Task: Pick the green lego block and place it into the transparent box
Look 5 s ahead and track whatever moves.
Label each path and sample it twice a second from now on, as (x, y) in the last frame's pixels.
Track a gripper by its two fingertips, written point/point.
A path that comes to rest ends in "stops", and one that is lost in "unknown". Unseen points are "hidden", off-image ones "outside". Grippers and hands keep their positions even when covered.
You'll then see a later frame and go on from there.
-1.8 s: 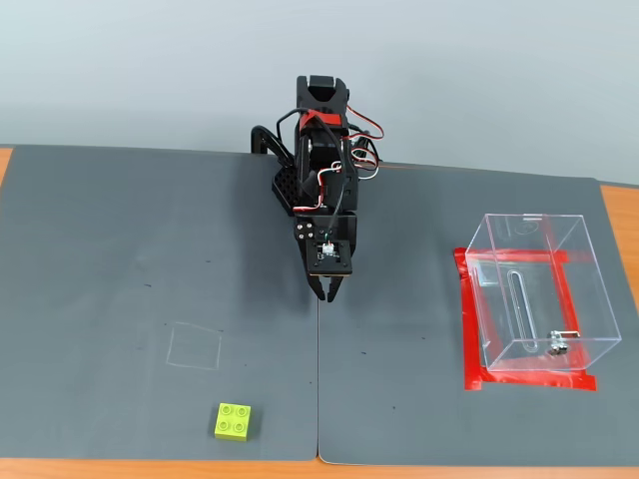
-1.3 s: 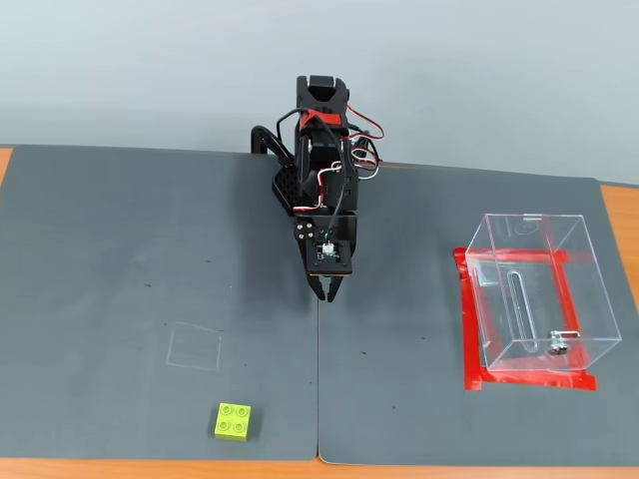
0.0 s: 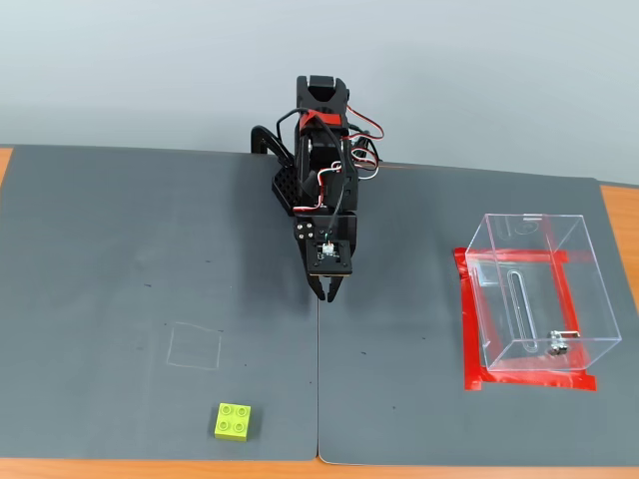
gripper: (324, 301)/(324, 301) (324, 301)/(324, 301) (324, 301)/(324, 301) (324, 300)/(324, 300) (313, 294)/(313, 294) (281, 304)/(260, 301) (243, 320)/(207, 314) (243, 361)/(205, 358) (244, 388)/(209, 378) (222, 419)/(200, 397) (229, 431)/(216, 407)

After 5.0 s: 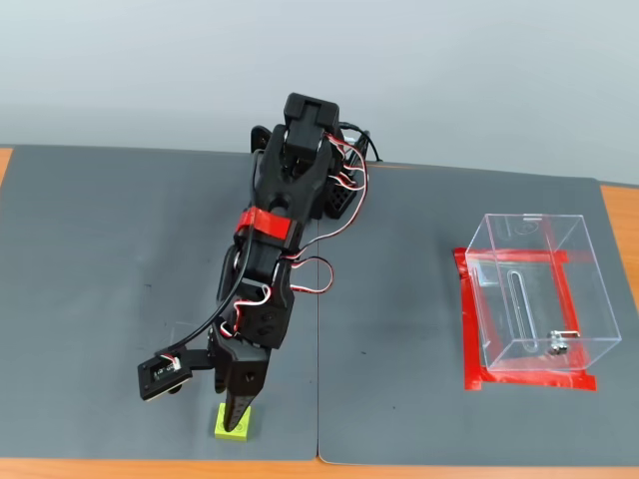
green lego block: (233, 422) (233, 422) hidden hidden hidden hidden (233, 422) (233, 422) (235, 422) (240, 423) (311, 401)
gripper: (229, 431)/(216, 407) (229, 429)/(204, 410) (243, 422)/(207, 416) (233, 417)/(179, 412) (245, 424)/(193, 422) (257, 425)/(206, 426) (258, 425)/(209, 426) (256, 427)/(207, 428) (256, 427)/(223, 428) (254, 427)/(233, 427) (286, 426)/(264, 428)

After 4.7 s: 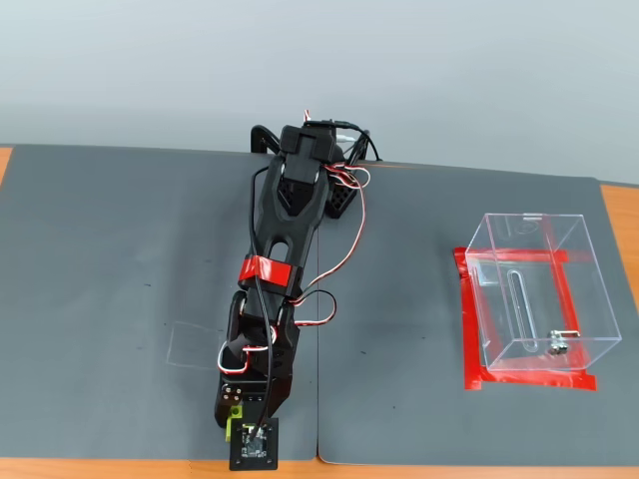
green lego block: (243, 423) (357, 387) (471, 351) (533, 298) (572, 250) (560, 264) (540, 282) (534, 280) stops
gripper: (254, 427)/(233, 427) (336, 416)/(315, 421) (469, 357)/(455, 369) (545, 293)/(540, 307) (567, 251)/(568, 266) (569, 247)/(570, 263) (567, 251)/(569, 278) (498, 300)/(483, 323) (393, 301)/(392, 302) (344, 278)/(343, 279) (330, 294)/(329, 294)

